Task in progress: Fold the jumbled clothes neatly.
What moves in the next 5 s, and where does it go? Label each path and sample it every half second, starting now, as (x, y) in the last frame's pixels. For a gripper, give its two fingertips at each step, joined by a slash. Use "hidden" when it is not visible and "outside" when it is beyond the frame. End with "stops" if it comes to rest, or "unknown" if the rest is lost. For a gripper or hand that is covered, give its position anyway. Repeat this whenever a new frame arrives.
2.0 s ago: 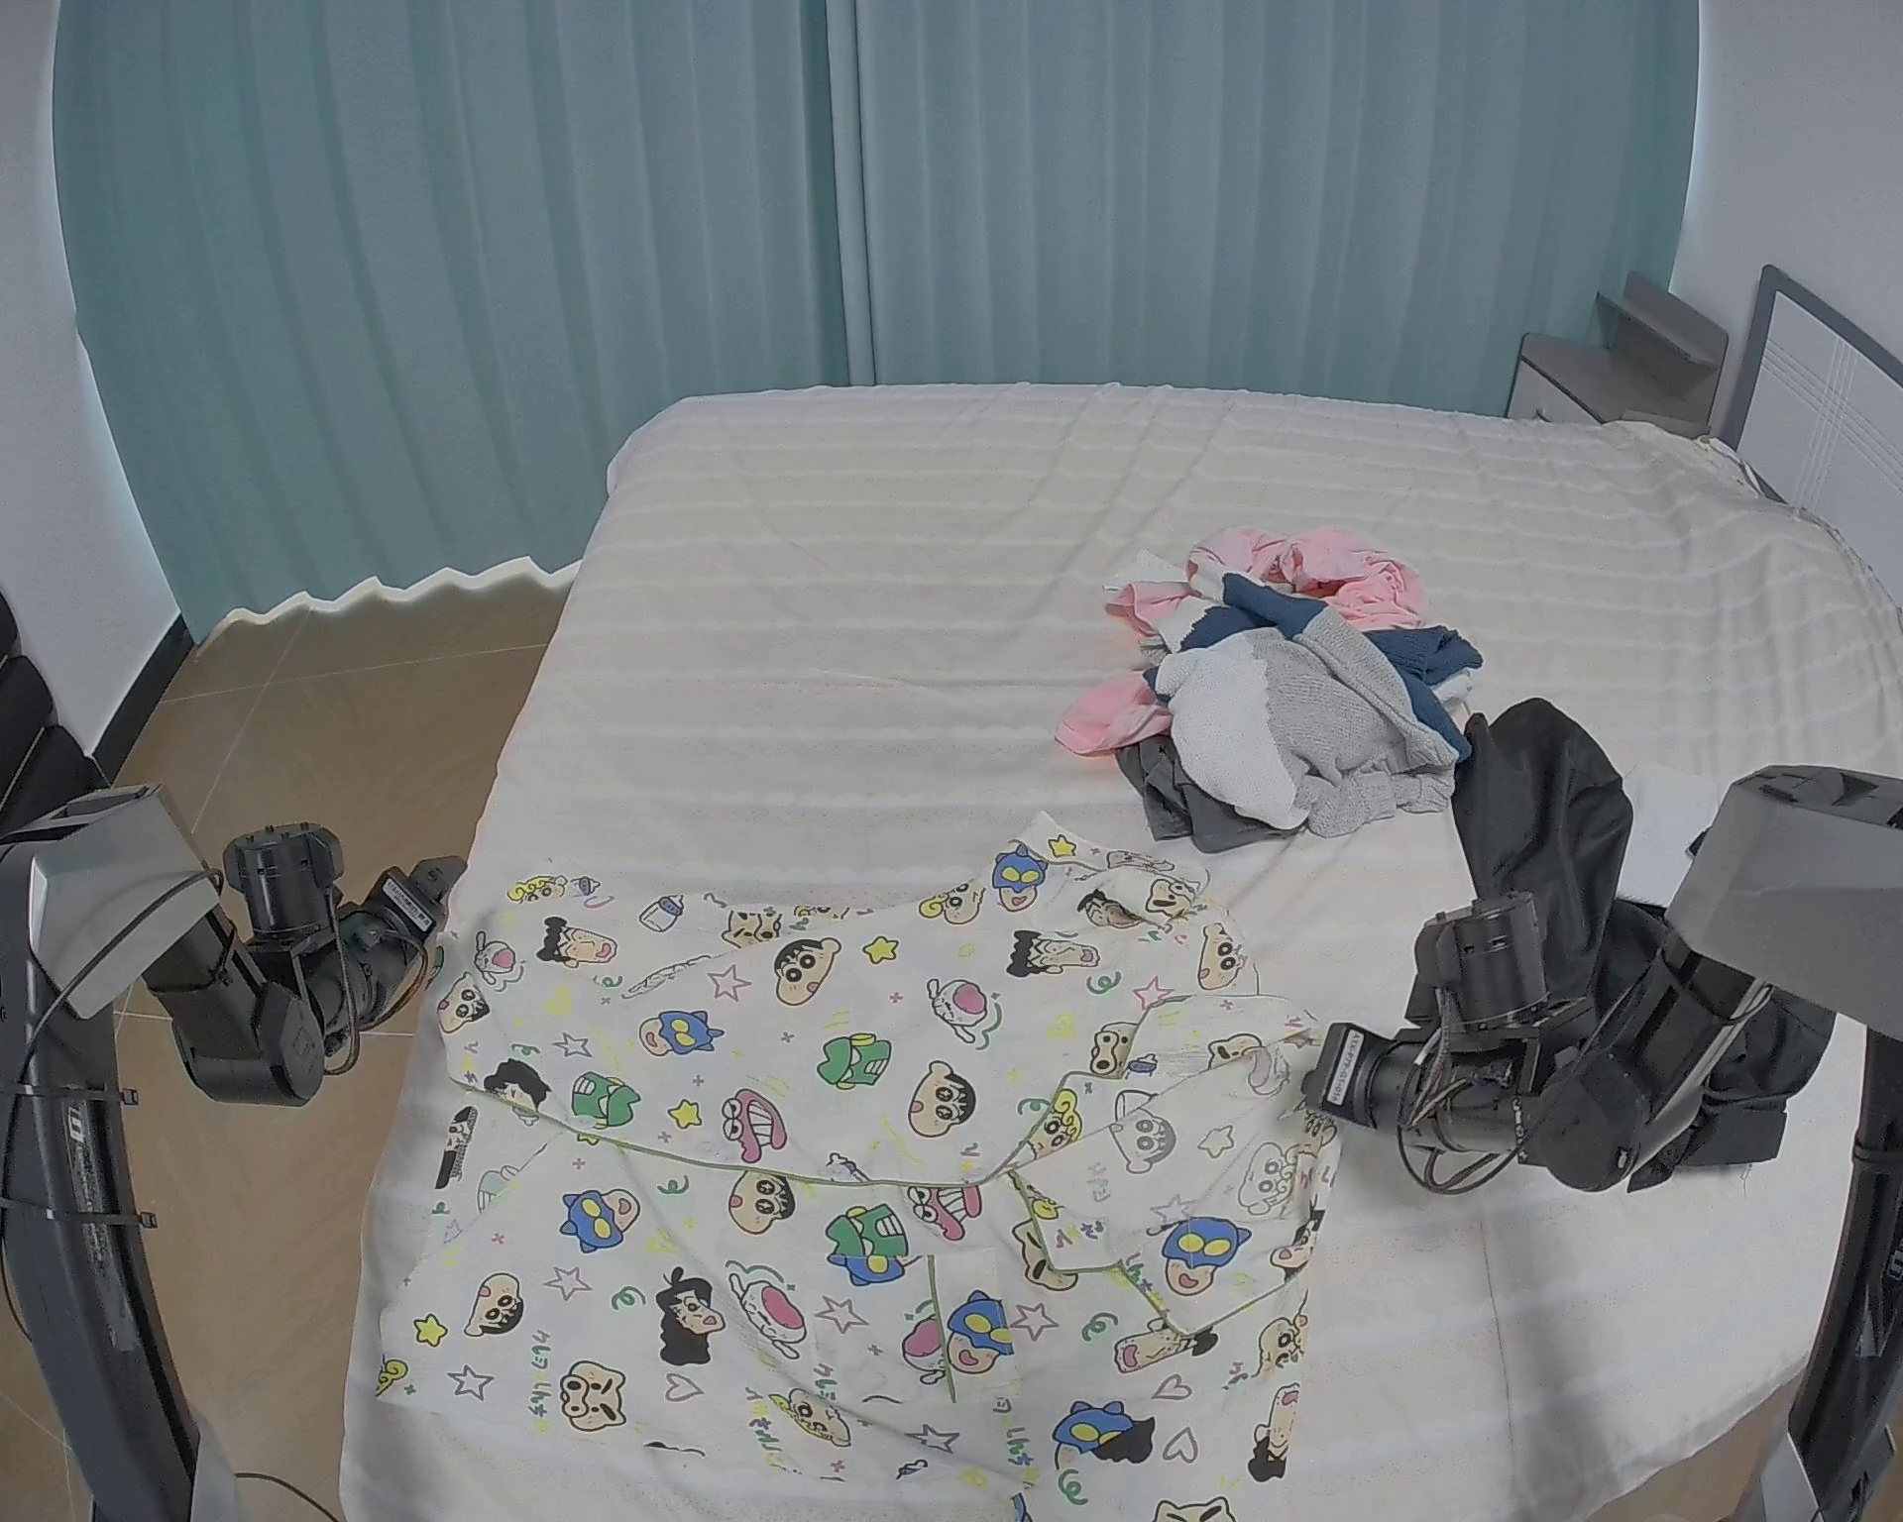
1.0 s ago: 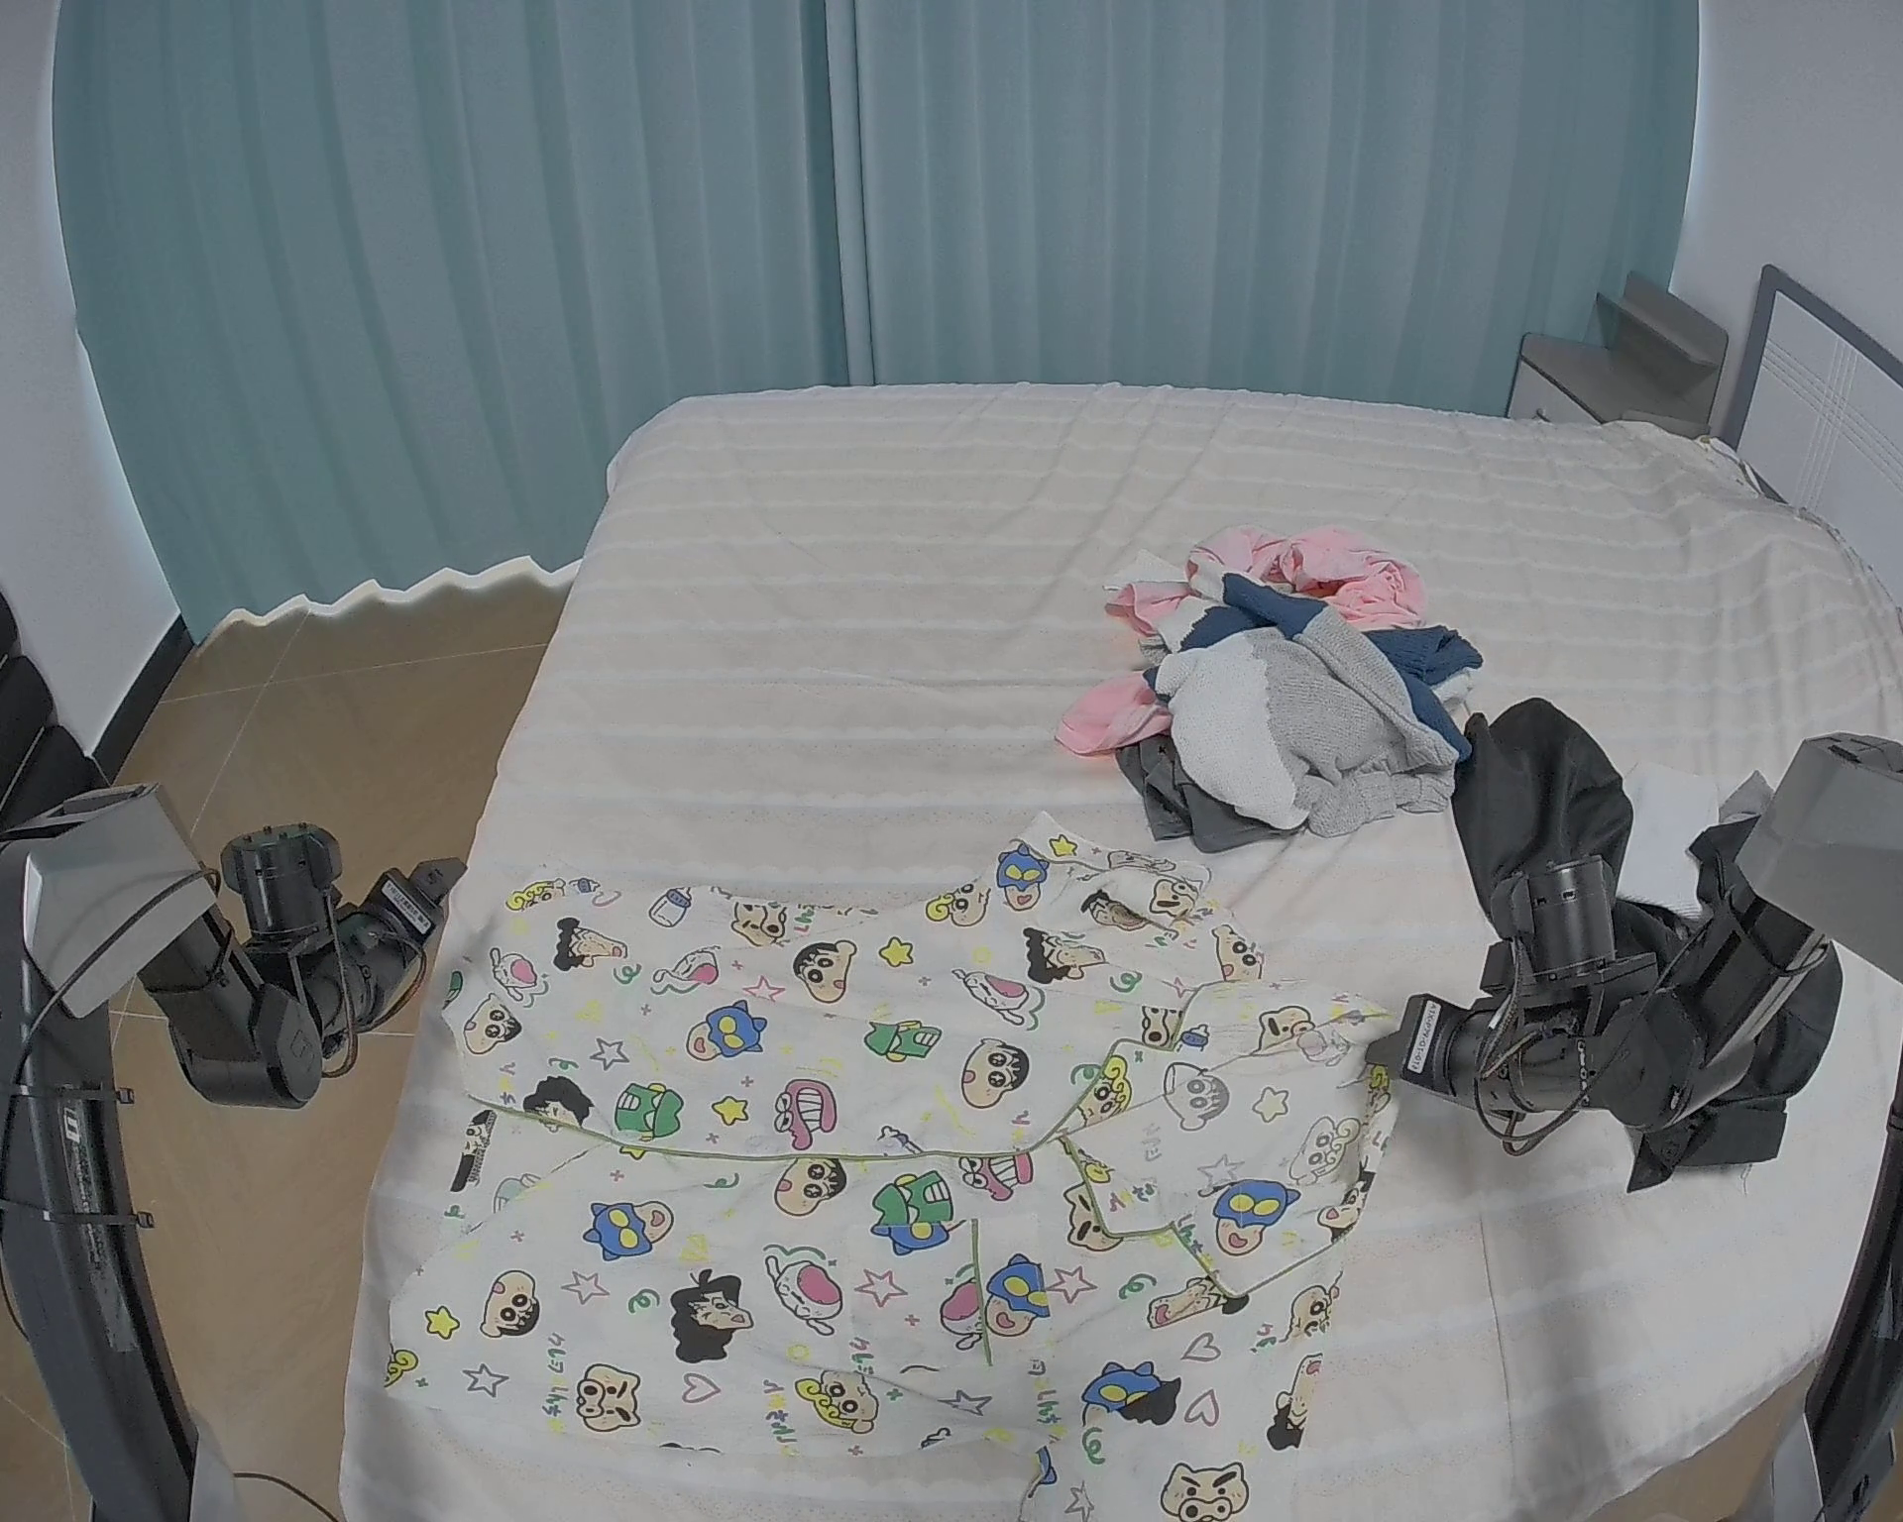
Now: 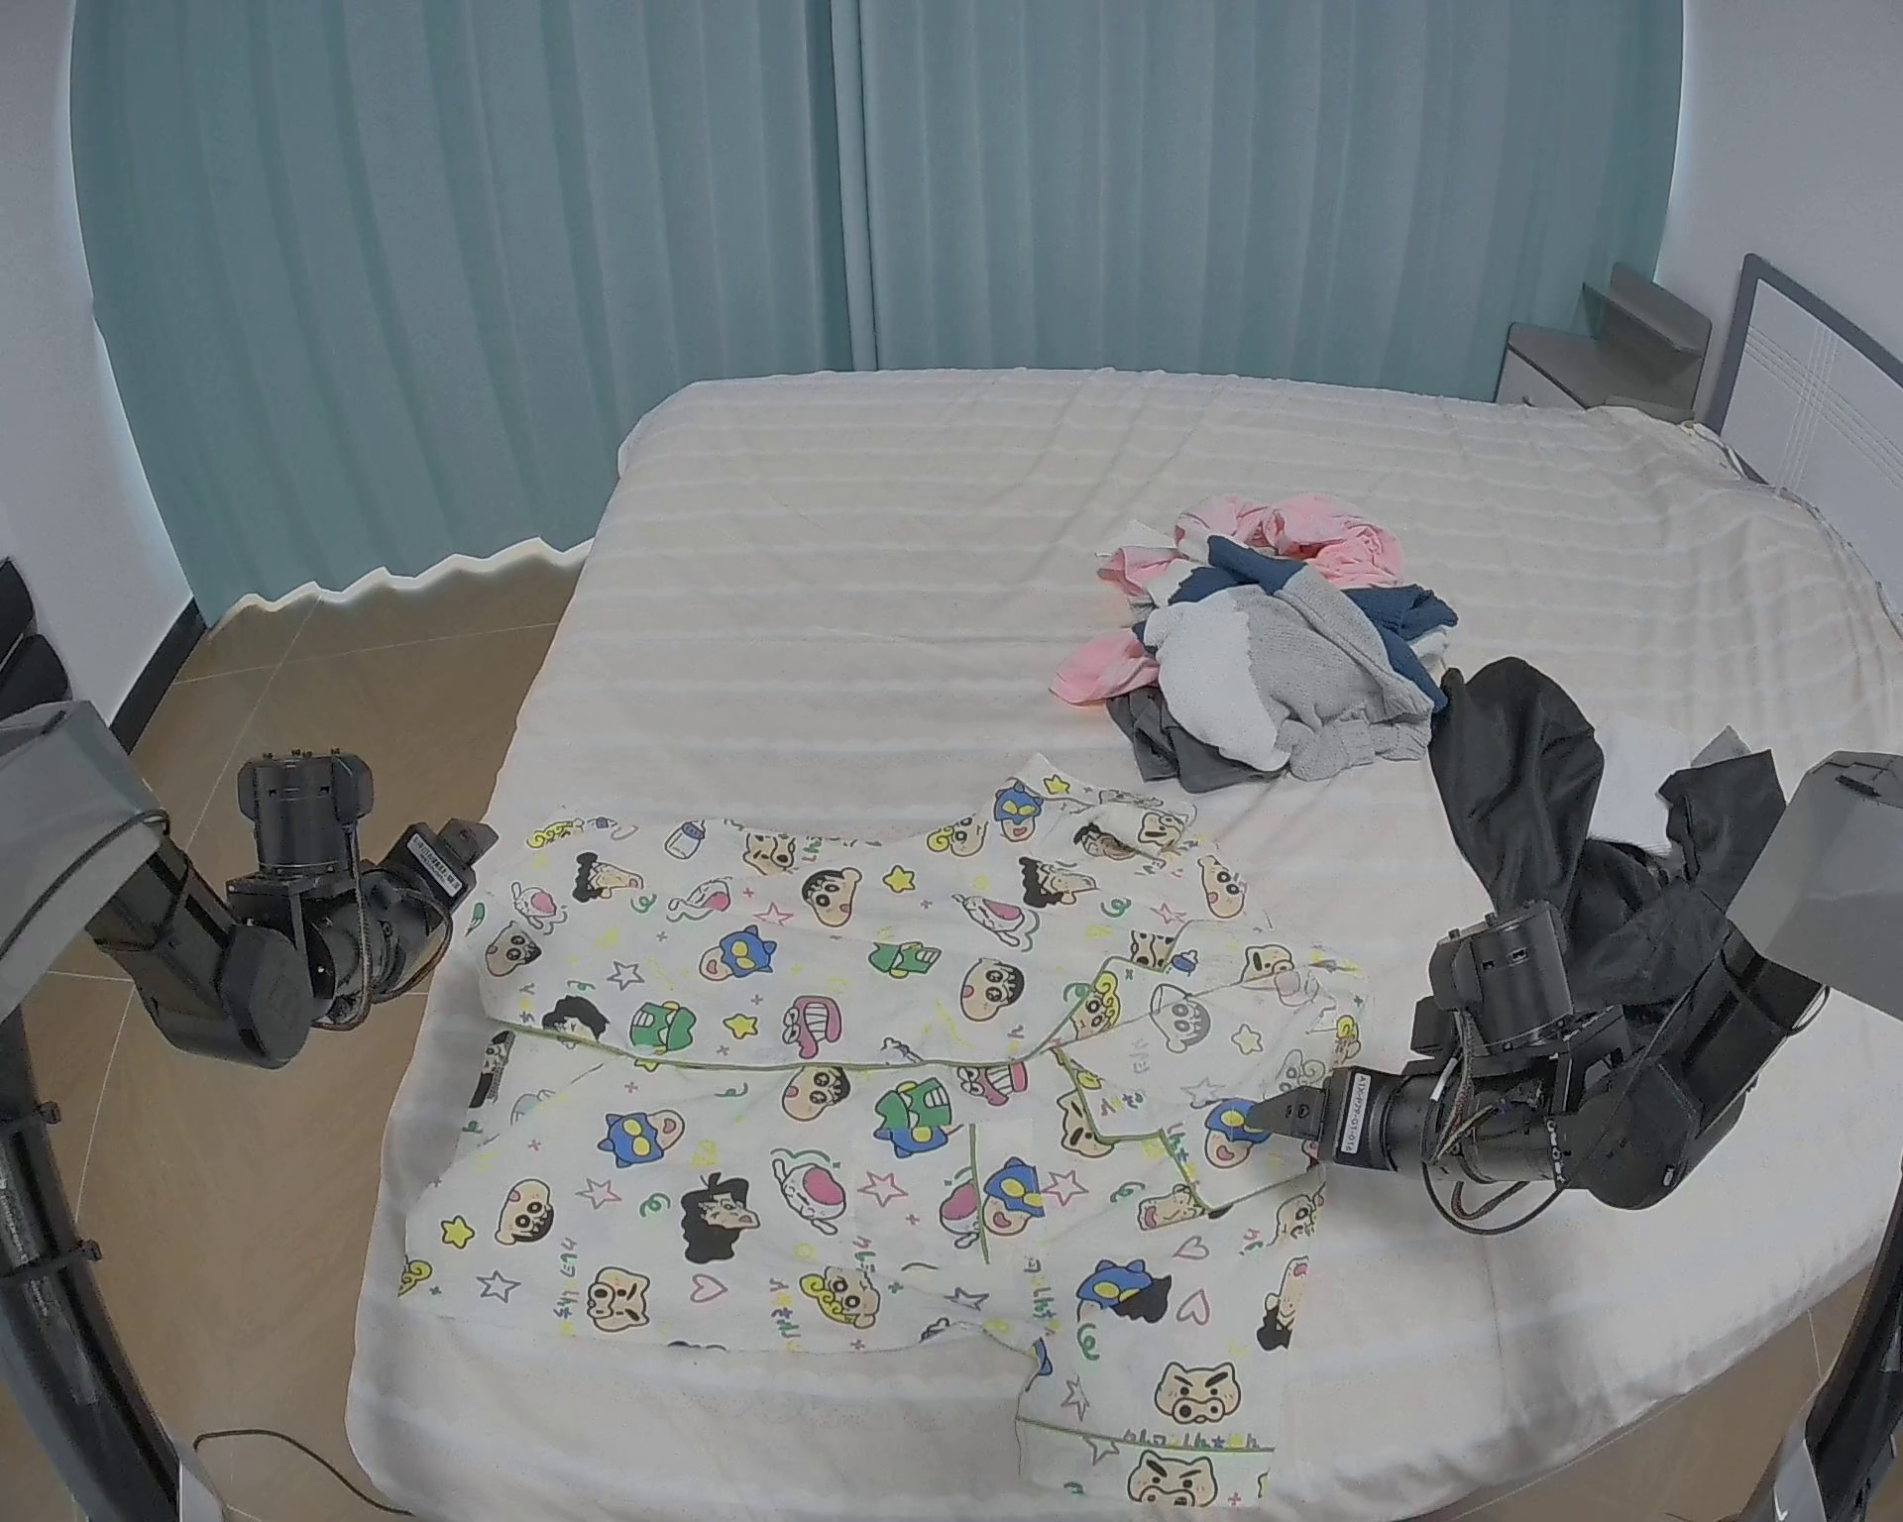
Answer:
white cartoon-print pajama shirt: (898, 1097) (898, 1040) stops
robot's left gripper: (406, 934)/(482, 838) (407, 1174)/(490, 1085) (432, 1277)/(526, 1200) (439, 1264)/(529, 1186) (438, 1256)/(519, 1172) (449, 1209)/(452, 1206) (447, 1212)/(451, 1208) (449, 1211)/(452, 1207) (450, 1215)/(453, 1212) (443, 1240)/(447, 1237) (441, 1280)/(446, 1278)
robot's right gripper: (1253, 1100)/(1371, 1123) (1210, 1104)/(1329, 1128) (1205, 1138)/(1319, 1156) (1204, 1150)/(1318, 1167) (1203, 1147)/(1317, 1165) (1207, 1194)/(1324, 1203) (1164, 1258)/(1280, 1258) (1134, 1270)/(1249, 1268) (1203, 1281)/(1208, 1281) (1259, 1283)/(1264, 1282) (1279, 1304)/(1283, 1303)

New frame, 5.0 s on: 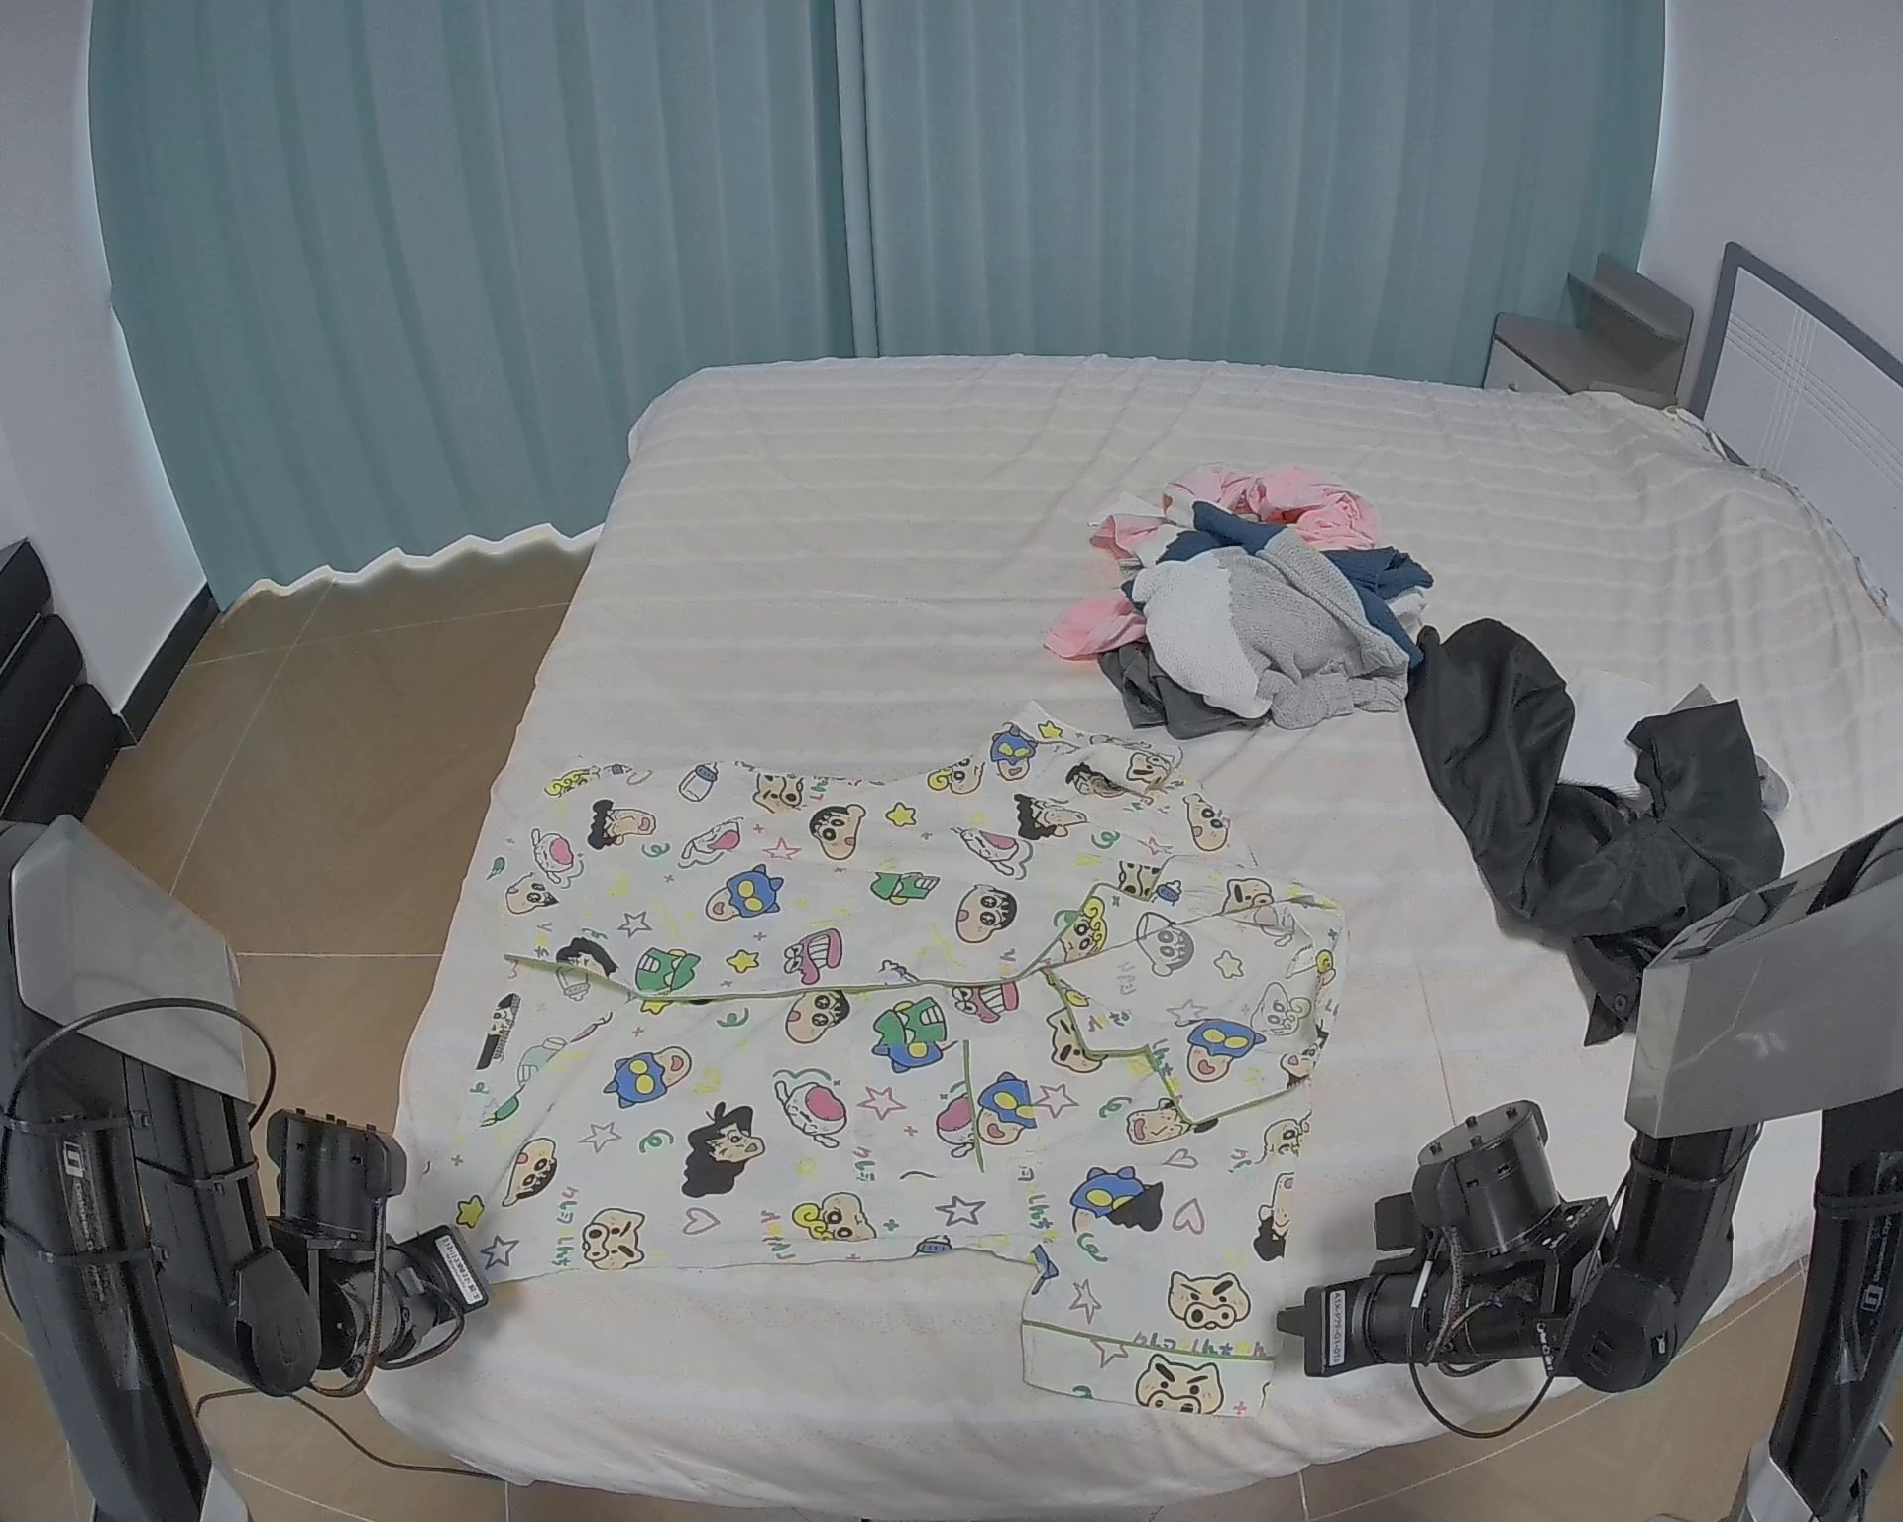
robot's left gripper: (441, 1280)/(446, 1278) (443, 1274)/(447, 1272) (445, 1280)/(450, 1278) (446, 1285)/(451, 1282) (450, 1301)/(455, 1299) (442, 1326)/(447, 1324) (443, 1363)/(448, 1363) (419, 1359)/(471, 1351) (382, 1300)/(485, 1271) (369, 1199)/(460, 1152) (334, 1119)/(425, 1070)
robot's right gripper: (1279, 1304)/(1283, 1303) (1213, 1305)/(1310, 1286) (1133, 1319)/(1250, 1302) (1203, 1321)/(1209, 1319) (1257, 1311)/(1263, 1310) (1273, 1340)/(1278, 1338) (1279, 1365)/(1284, 1363) (1270, 1372)/(1288, 1365) (1219, 1325)/(1344, 1280) (1239, 1210)/(1361, 1188) (1234, 1175)/(1355, 1165)

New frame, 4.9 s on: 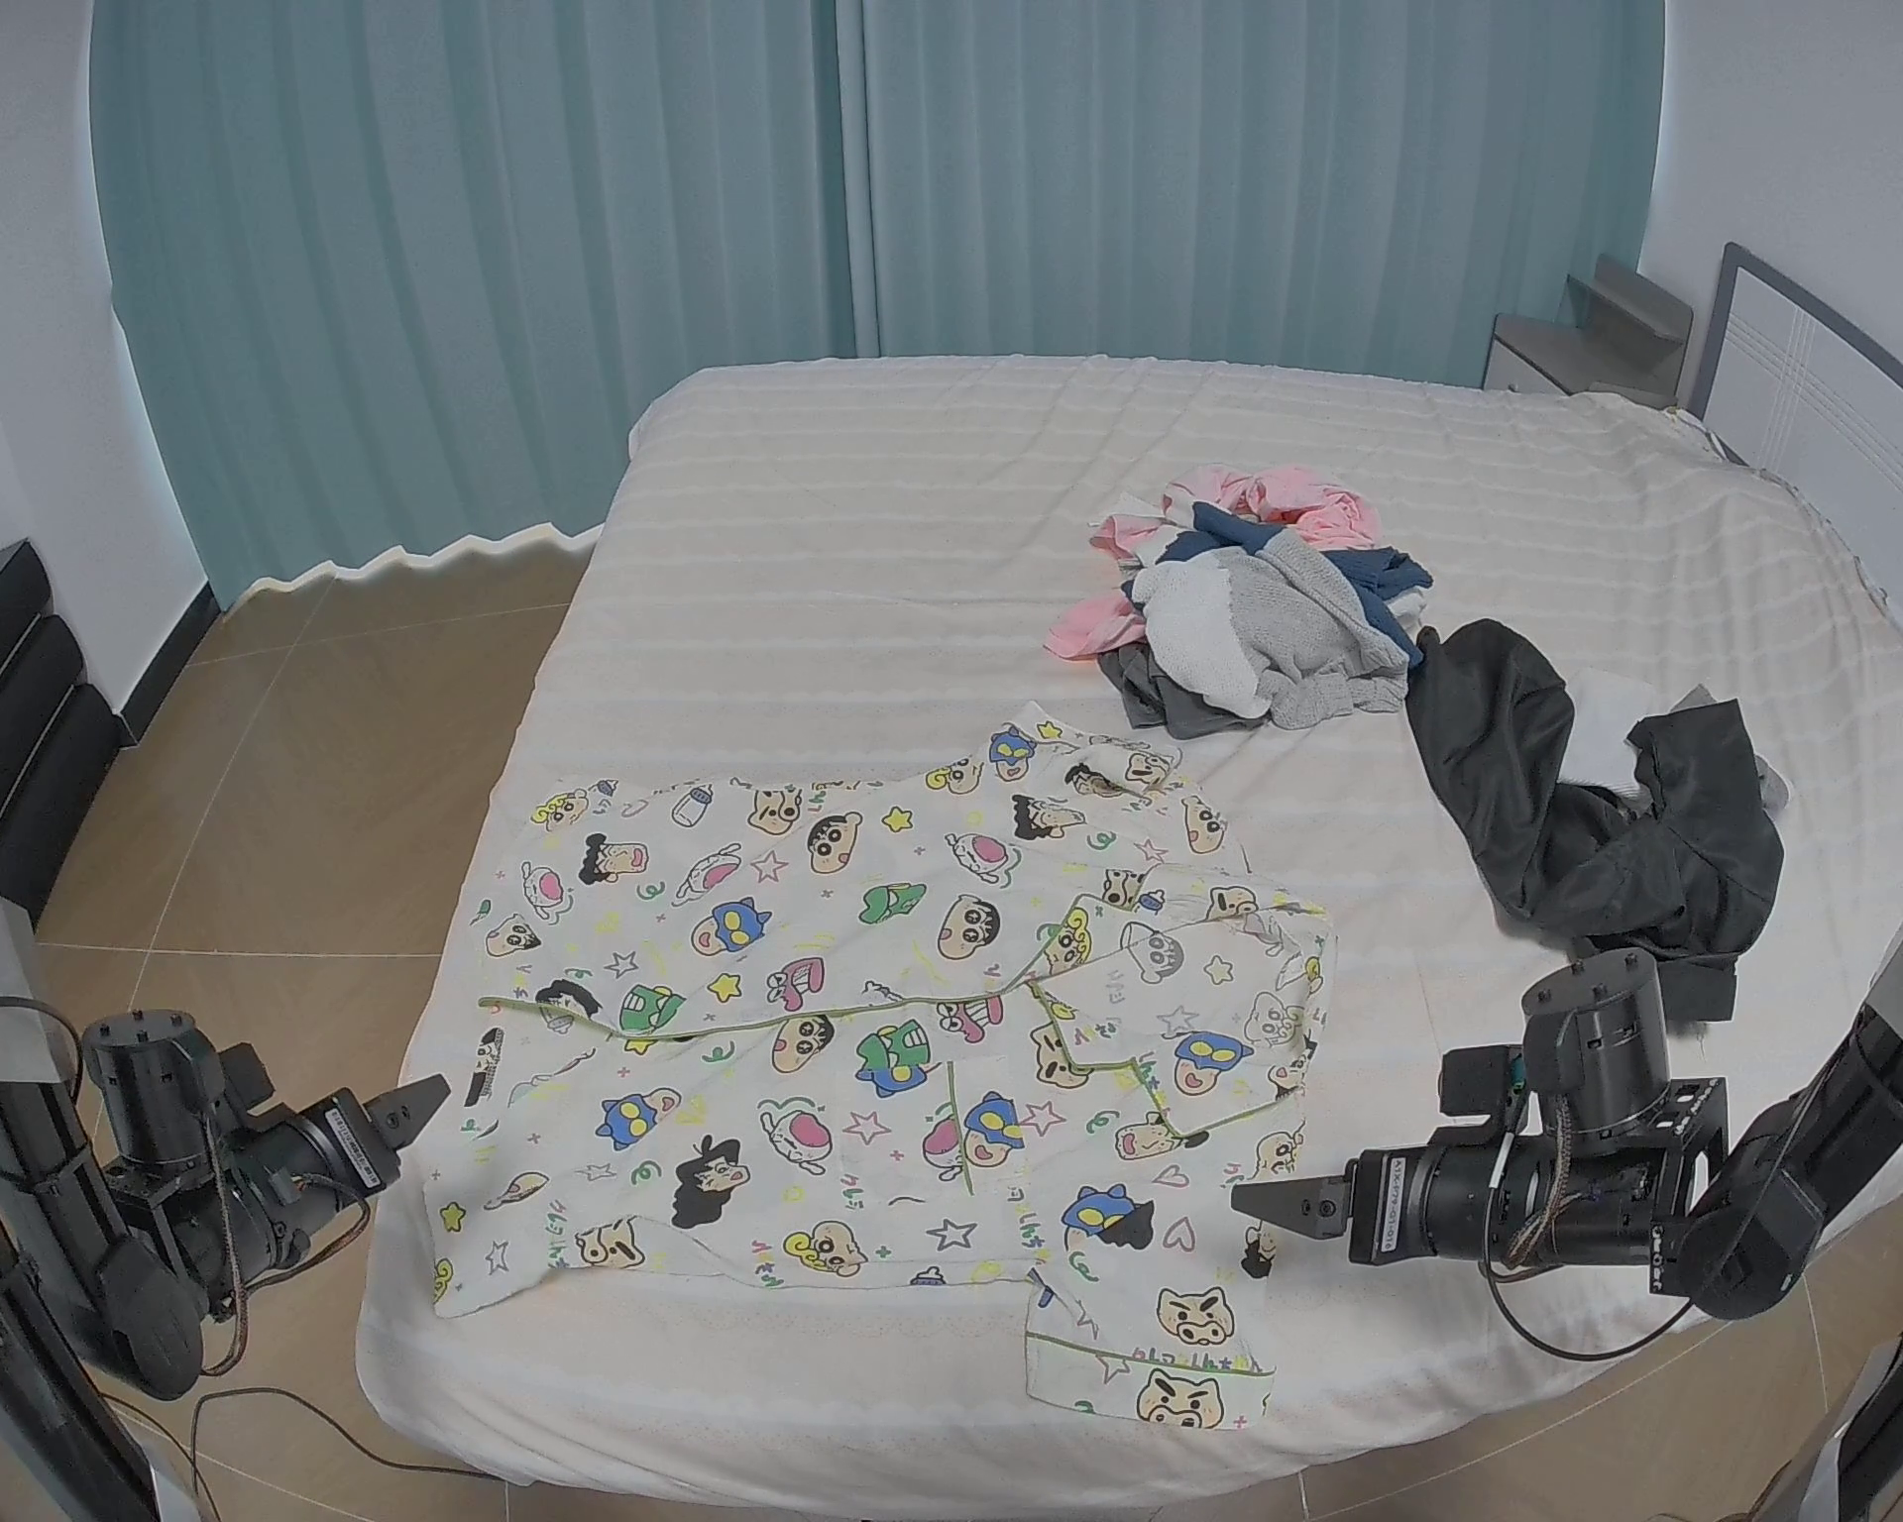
white cartoon-print pajama shirt: (877, 1049) (877, 1049) (877, 1058) (876, 1108) (875, 1157) (874, 1186) stops
robot's left gripper: (340, 1134)/(431, 1085) (332, 1101)/(419, 1047) stops
robot's right gripper: (1236, 1177)/(1357, 1166) (1227, 1180)/(1348, 1171) (1222, 1104)/(1339, 1126) (1236, 1000)/(1345, 1038) (1210, 861)/(1314, 912) (1106, 842)/(1205, 896) (1107, 806)/(1204, 862) (1111, 802)/(1206, 858) (1130, 811)/(1190, 846) (1165, 773)/(1169, 775) (1174, 790)/(1178, 793)

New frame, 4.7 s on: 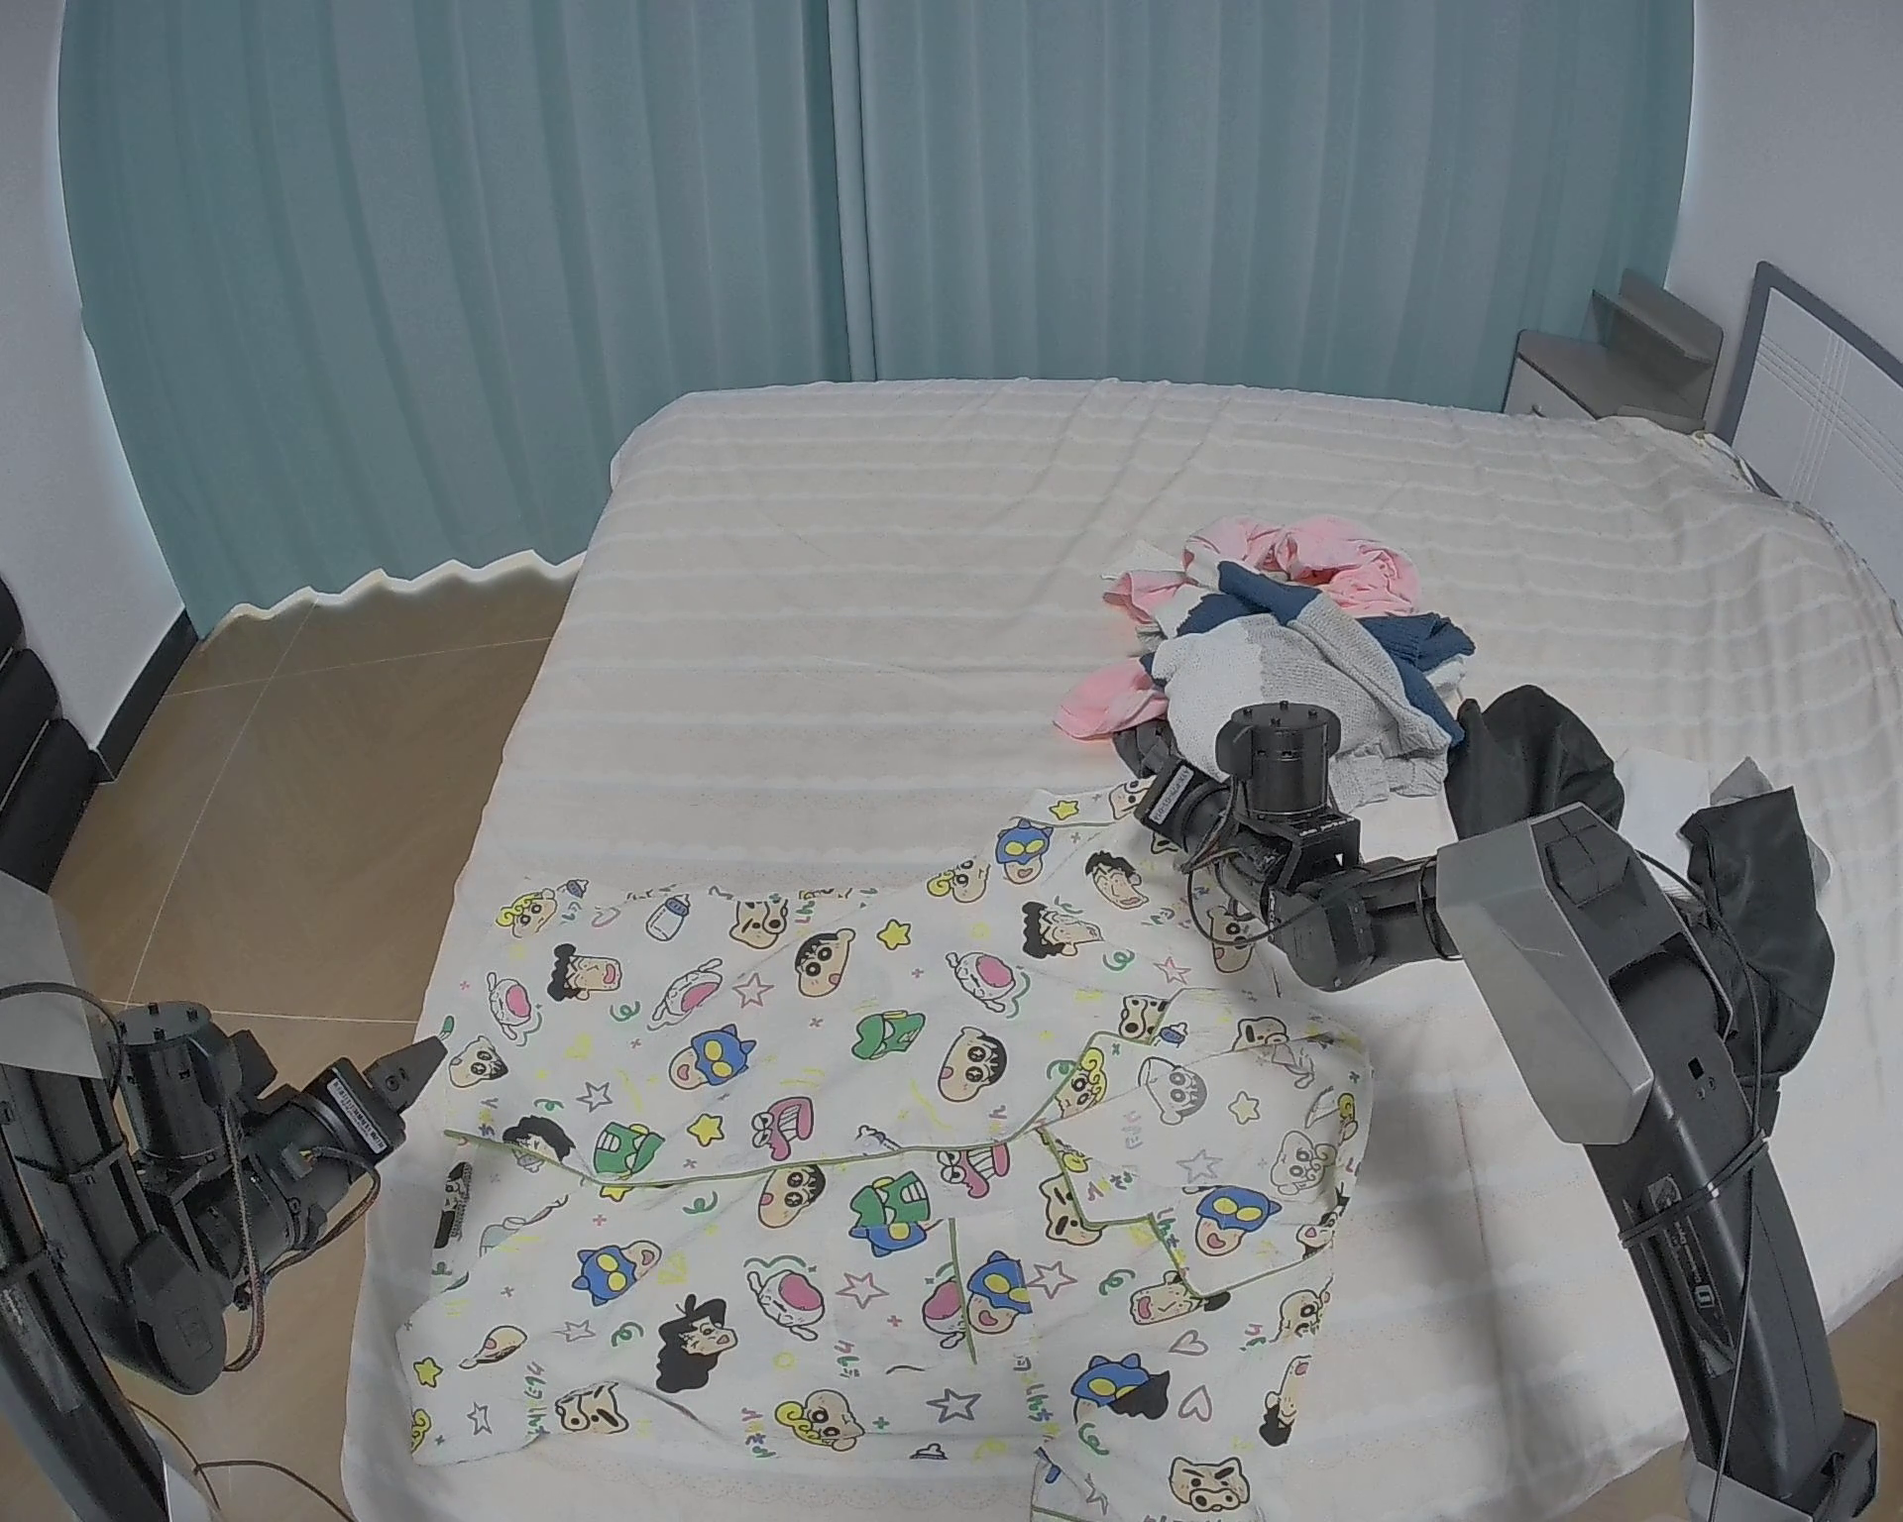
robot's left gripper: (348, 1114)/(427, 1047) (348, 1114)/(427, 1048) (348, 1115)/(427, 1048) (348, 1116)/(427, 1049) (354, 1112)/(434, 1047) (393, 1121)/(476, 1053) (424, 1077)/(504, 1003) (421, 1061)/(497, 992) (437, 1097)/(514, 1030) (442, 1109)/(519, 1043) (448, 1117)/(525, 1052)
robot's right gripper: (1167, 775)/(1171, 778) (1177, 779)/(1181, 781) (1186, 742)/(1191, 745) (1197, 739)/(1233, 763) (1214, 664)/(1308, 735) (1215, 730)/(1314, 782) (1222, 998)/(1315, 1008) (1226, 1006)/(1317, 1012) (1225, 1005)/(1314, 1011) (1222, 970)/(1310, 975) (1183, 986)/(1268, 988)

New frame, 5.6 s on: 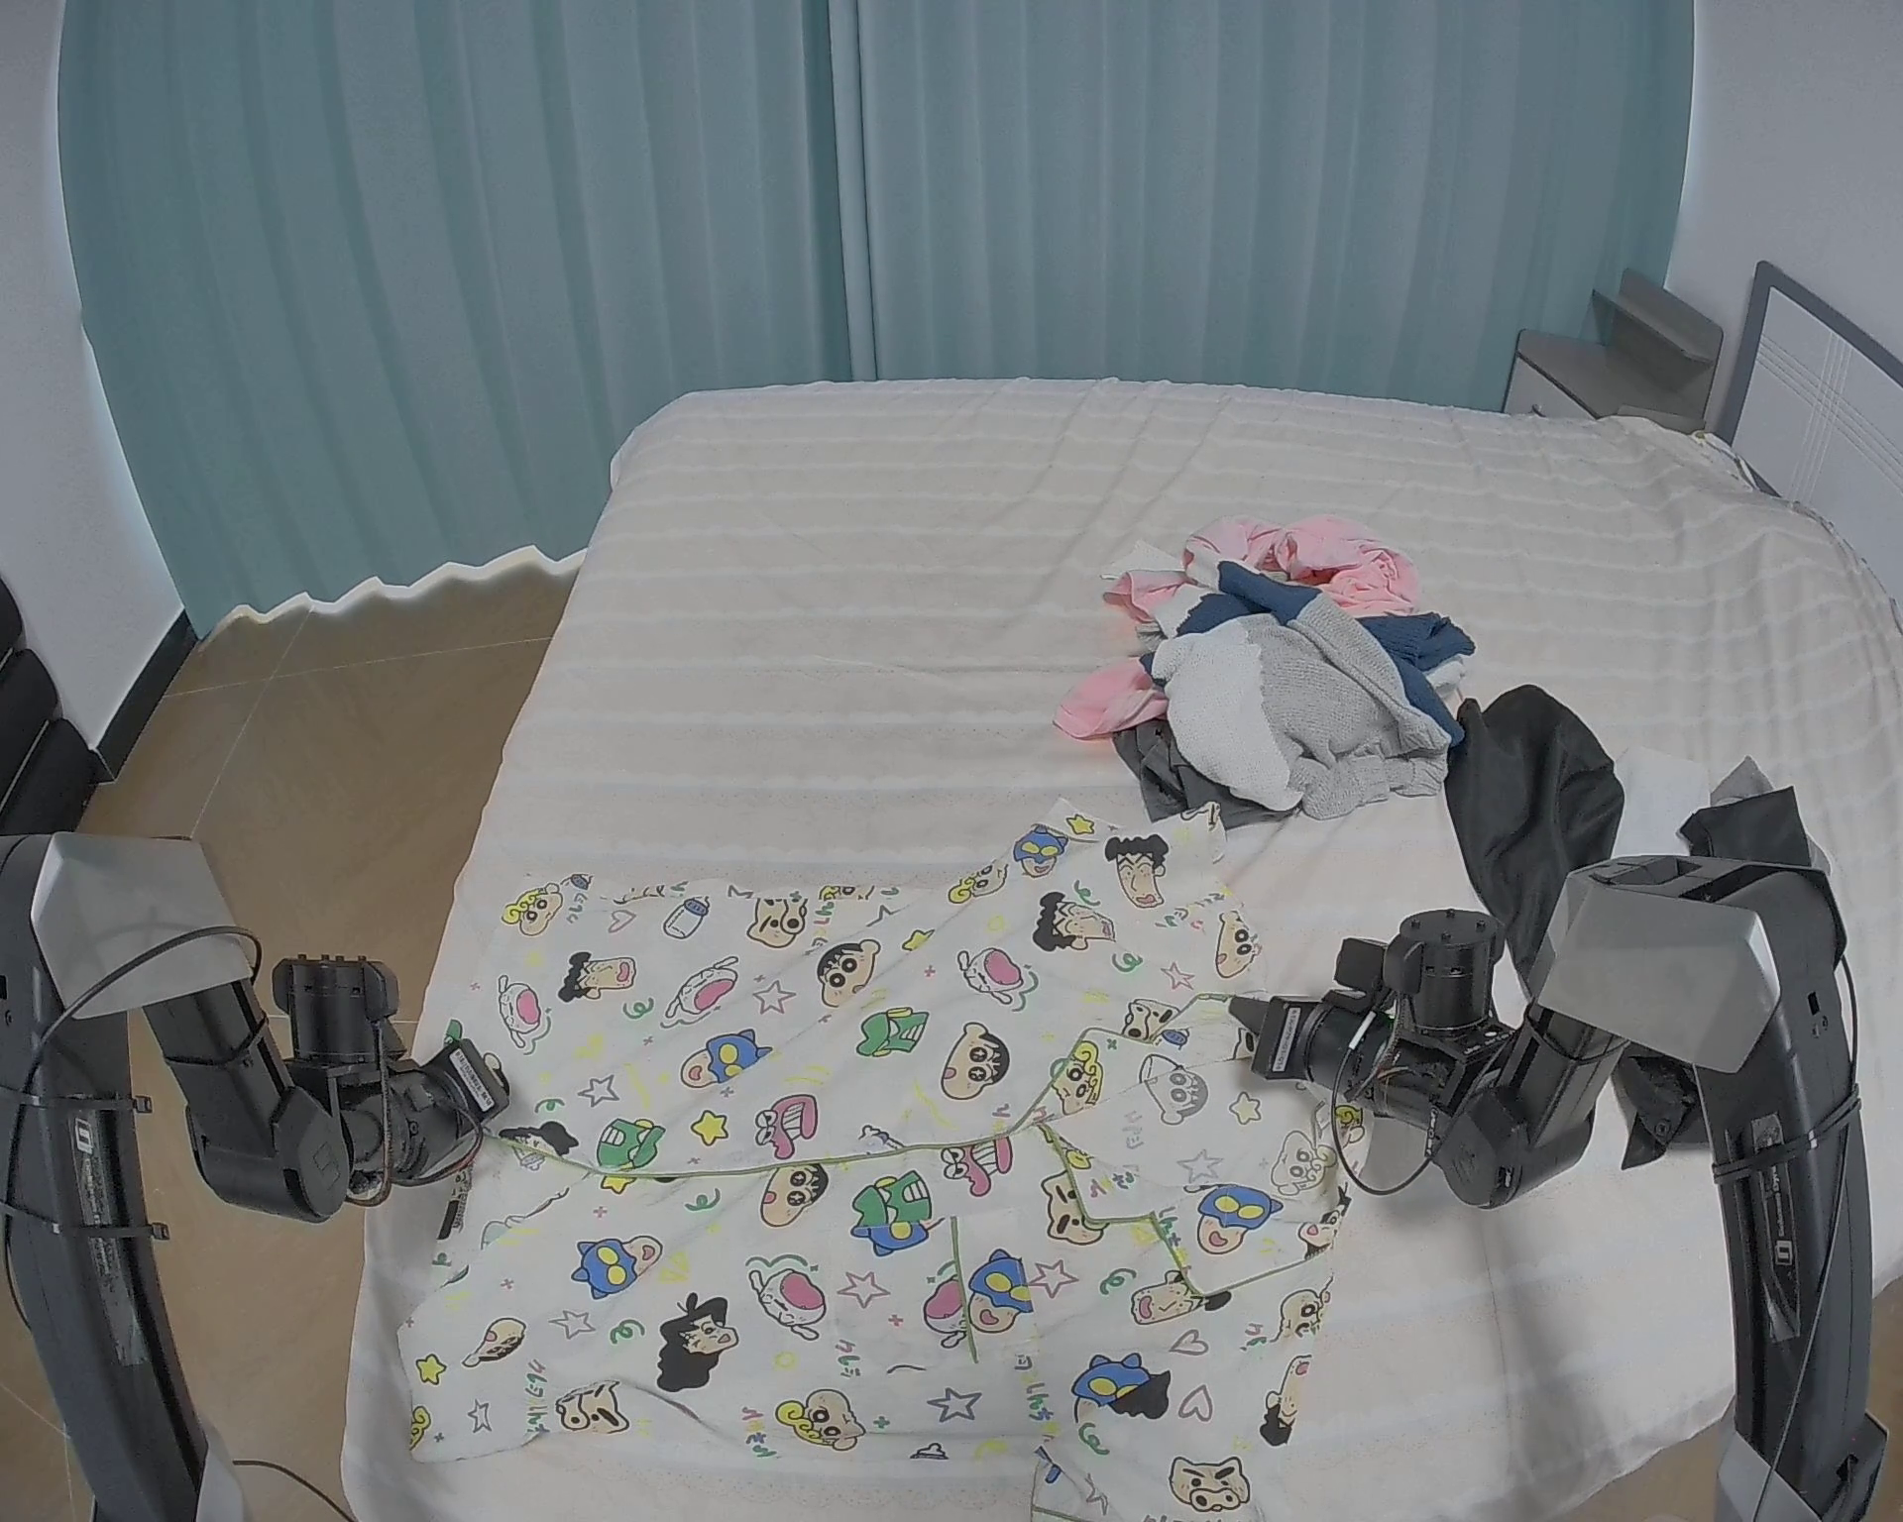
white cartoon-print pajama shirt: (877, 1183) (878, 1186) (880, 1186) (880, 1186) (880, 1186) (880, 1162) (884, 1075) (886, 1020) stops
robot's left gripper: (484, 1094)/(489, 1091) (479, 1099)/(483, 1095) (478, 1098)/(482, 1095) (469, 1109)/(488, 1093) (402, 1057)/(482, 986) (351, 1087)/(435, 1009) (403, 1250)/(485, 1162) (483, 1303)/(558, 1203) (525, 1310)/(600, 1208) (512, 1258)/(575, 1149) (512, 1207)/(515, 1203)
robot's right gripper: (1235, 988)/(1241, 988) (1240, 1011)/(1246, 1012) (1252, 1024)/(1257, 1024) (1216, 1016)/(1292, 1027) (1223, 980)/(1320, 998) (1232, 1070)/(1332, 1091) (1198, 1139)/(1301, 1149) (1197, 1148)/(1300, 1158) (1197, 1149)/(1300, 1159) (1197, 1151)/(1300, 1160) (1201, 1179)/(1305, 1186)

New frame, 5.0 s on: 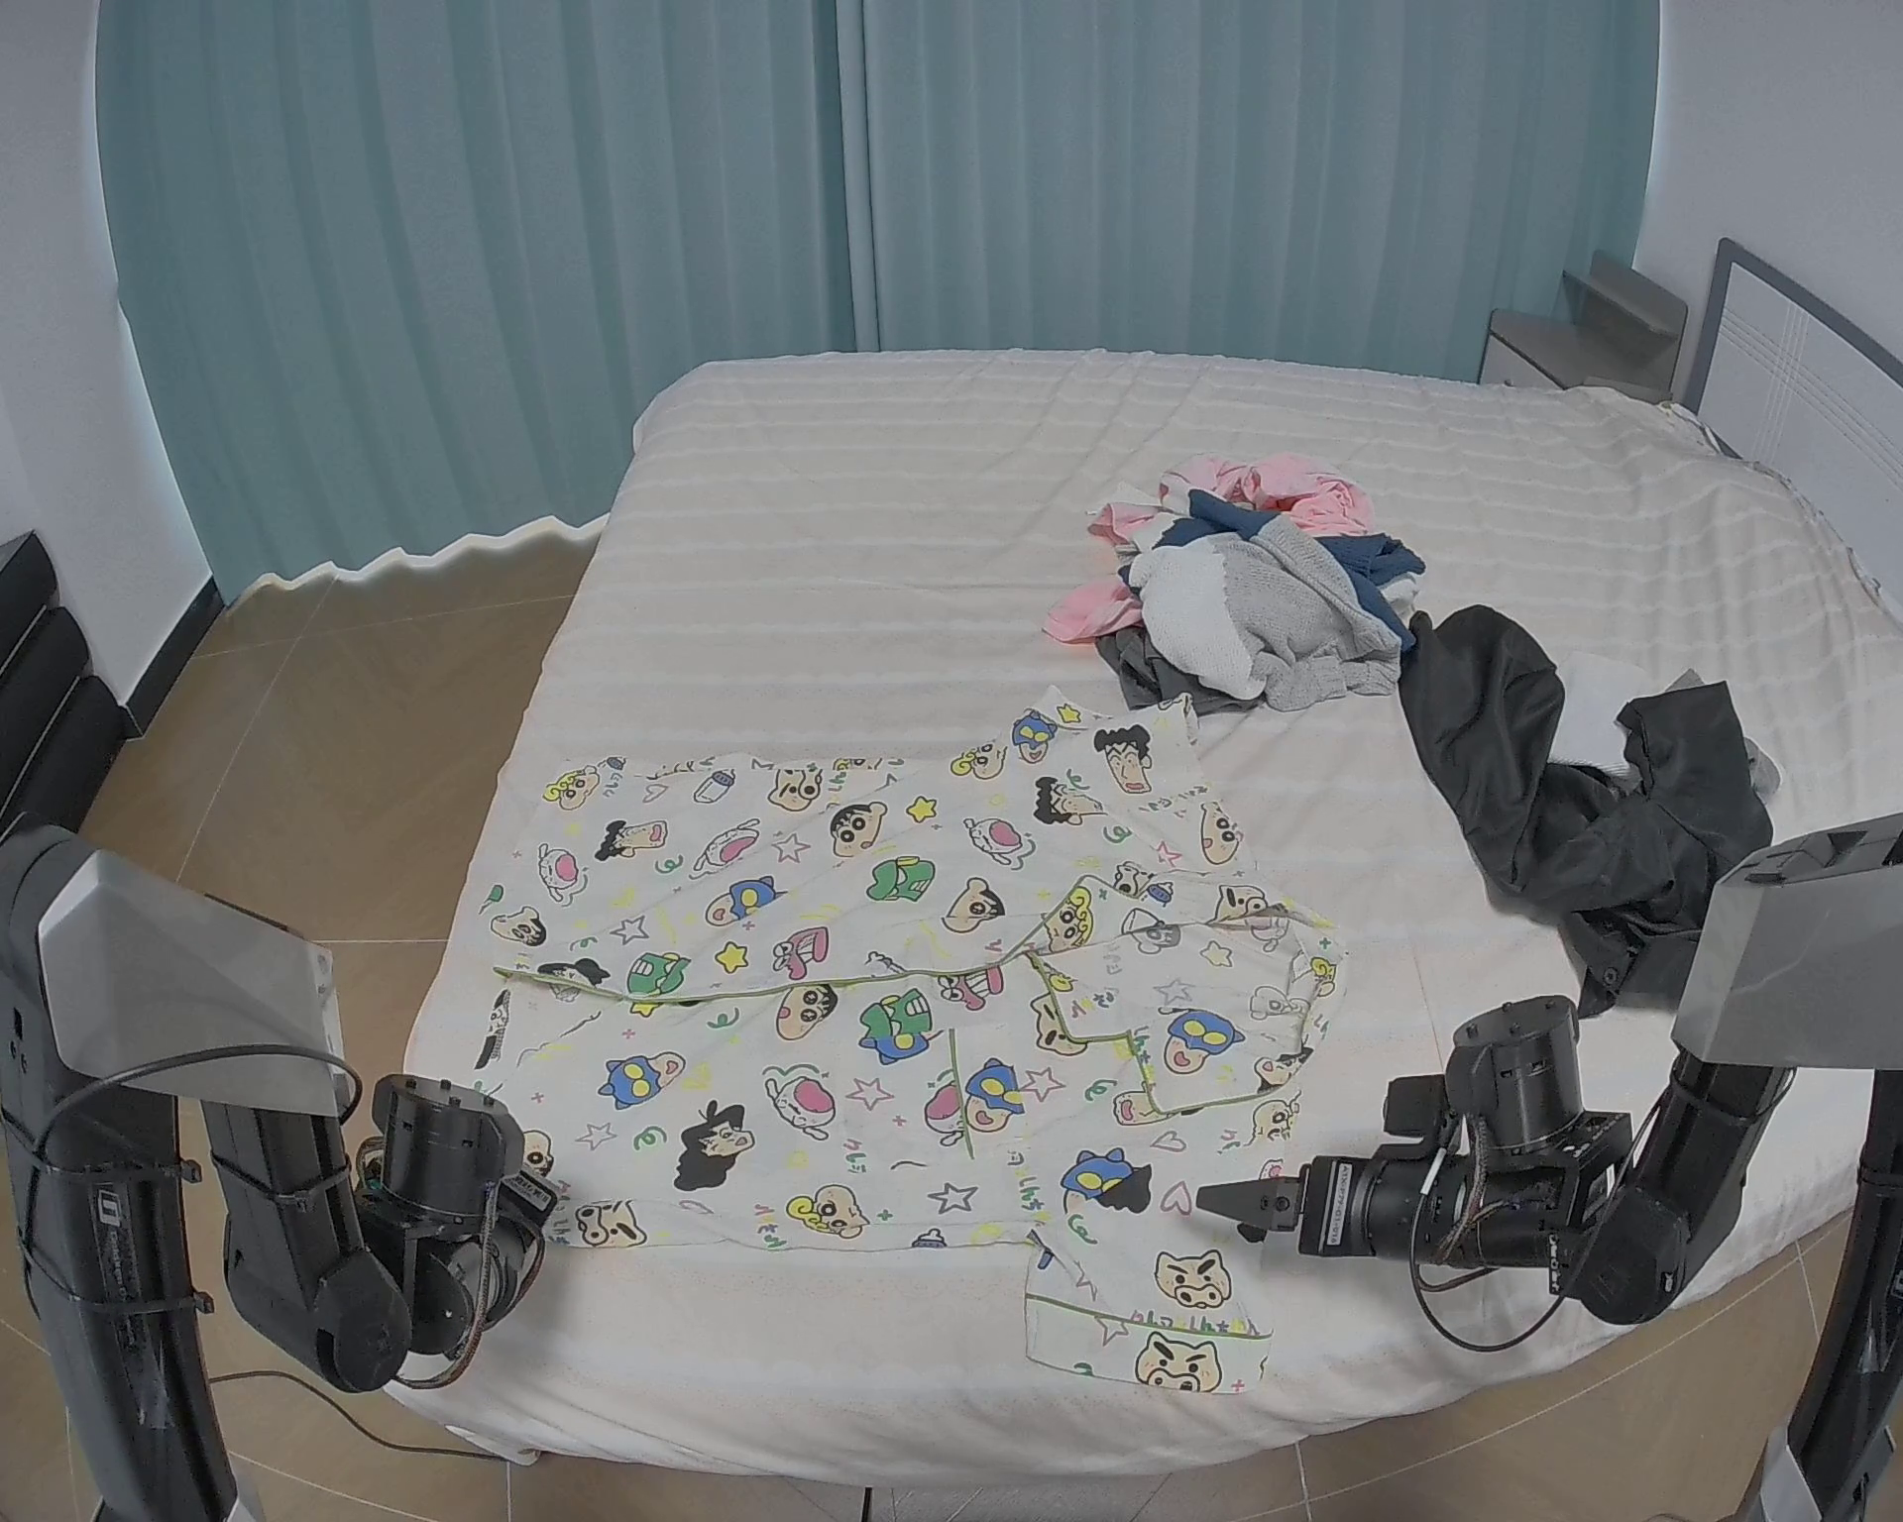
white cartoon-print pajama shirt: (886, 1017) (883, 1017) (880, 1020) (880, 1020) (880, 1020) (880, 1020) (881, 1024) (886, 1029) (895, 1040) (904, 1058) (904, 1058)
robot's left gripper: (512, 1207)/(515, 1203) (490, 1187)/(493, 1183) (490, 1227)/(493, 1223) (492, 1231)/(496, 1227) (493, 1231)/(496, 1227) (494, 1239)/(497, 1235) (503, 1265)/(507, 1262) (488, 1308)/(492, 1305) (476, 1286)/(480, 1283) (430, 1267)/(434, 1264) (434, 1223)/(437, 1220)
robot's right gripper: (1201, 1179)/(1305, 1186) (1168, 1231)/(1275, 1230) (1145, 1281)/(1255, 1272) (1128, 1290)/(1238, 1277) (1105, 1317)/(1215, 1299) (1171, 1306)/(1175, 1305) (1201, 1316)/(1206, 1315) (1219, 1339)/(1223, 1338) (1235, 1373)/(1239, 1371) (1266, 1411)/(1270, 1408) (1279, 1394)/(1283, 1391)

